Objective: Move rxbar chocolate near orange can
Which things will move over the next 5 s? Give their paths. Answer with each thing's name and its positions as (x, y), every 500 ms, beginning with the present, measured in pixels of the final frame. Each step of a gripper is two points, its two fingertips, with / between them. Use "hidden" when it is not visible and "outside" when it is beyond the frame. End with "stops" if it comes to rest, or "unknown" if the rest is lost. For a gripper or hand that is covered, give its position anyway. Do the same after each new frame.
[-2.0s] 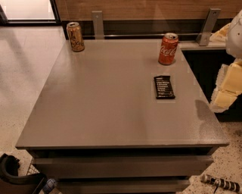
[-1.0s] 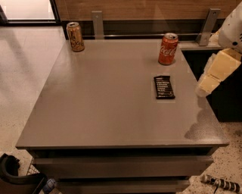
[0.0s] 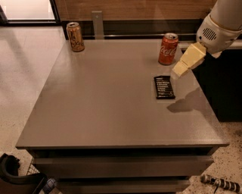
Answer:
robot gripper: (173, 77)/(216, 57) (172, 74)/(219, 60) (161, 71)/(211, 61) (151, 72)/(203, 62) (147, 75)/(199, 65) (142, 82)/(193, 73) (142, 84)/(191, 80) (147, 84)/(196, 83) (143, 92)/(195, 88) (140, 96)/(192, 91) (136, 92)/(187, 87)

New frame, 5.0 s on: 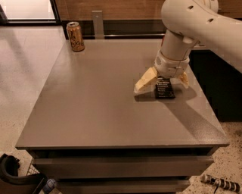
black rxbar chocolate bar: (164, 87) (164, 87) (162, 87) (160, 88) (158, 83) (156, 77) (155, 70) (140, 57) (125, 44) (109, 37) (102, 34)
robot gripper: (136, 92)/(187, 87) (133, 93)/(184, 89) (139, 93)/(179, 89) (148, 92)/(171, 89) (150, 87)/(168, 84) (149, 80)/(166, 77) (147, 74)/(164, 70) (132, 60)/(149, 57) (118, 47)/(133, 44) (102, 40)/(116, 37) (94, 38)/(109, 35)

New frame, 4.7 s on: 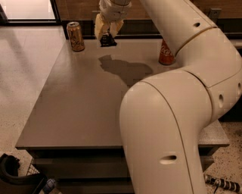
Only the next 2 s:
black rxbar chocolate bar: (106, 36) (99, 34) (97, 34) (96, 35) (95, 36)
robot gripper: (99, 39)/(113, 37) (92, 37)/(107, 34) (89, 37)/(104, 34) (88, 38)/(103, 36) (87, 39)/(102, 37)

